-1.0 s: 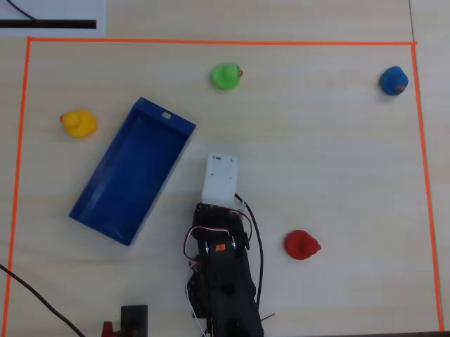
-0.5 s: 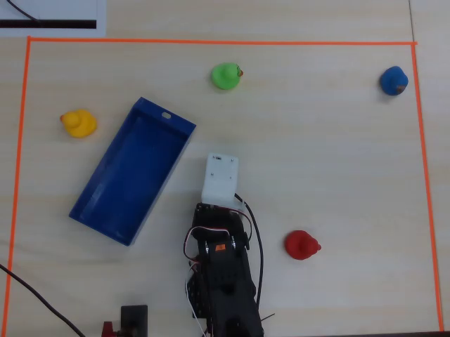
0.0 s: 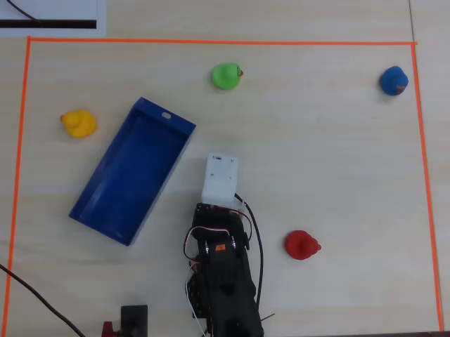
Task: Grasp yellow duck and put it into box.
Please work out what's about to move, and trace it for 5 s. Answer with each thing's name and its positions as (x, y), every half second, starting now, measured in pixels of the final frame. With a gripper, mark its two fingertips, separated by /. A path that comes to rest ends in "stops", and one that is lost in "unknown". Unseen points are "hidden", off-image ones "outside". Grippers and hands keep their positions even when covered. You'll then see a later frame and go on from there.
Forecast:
yellow rubber duck: (79, 123) (79, 123) (79, 123) (79, 123) (79, 123) hidden hidden hidden (82, 121) (143, 78) (141, 120)
gripper: (213, 207)/(210, 207) (214, 207)/(214, 207) (215, 207)/(215, 207) (196, 157)/(161, 150) (89, 145)/(43, 150) (83, 110)/(39, 116) (85, 114)/(44, 120) (89, 119)/(53, 122) (88, 122)/(83, 122) (143, 74)/(138, 73) (155, 147)/(151, 145)

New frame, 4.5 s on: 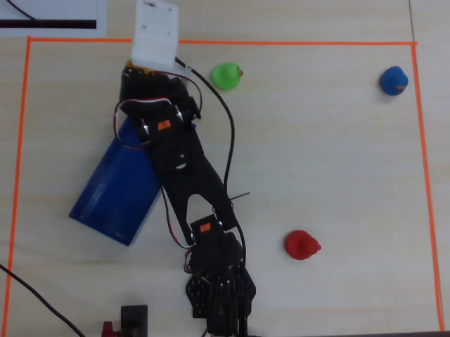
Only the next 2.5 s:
yellow rubber duck: (143, 78) (141, 120) (139, 162) (141, 176) stops
gripper: (143, 74)/(138, 73) (155, 147)/(151, 145) (153, 171)/(137, 167) (183, 117)/(163, 111) (213, 182)/(212, 182) (218, 208)/(218, 208)

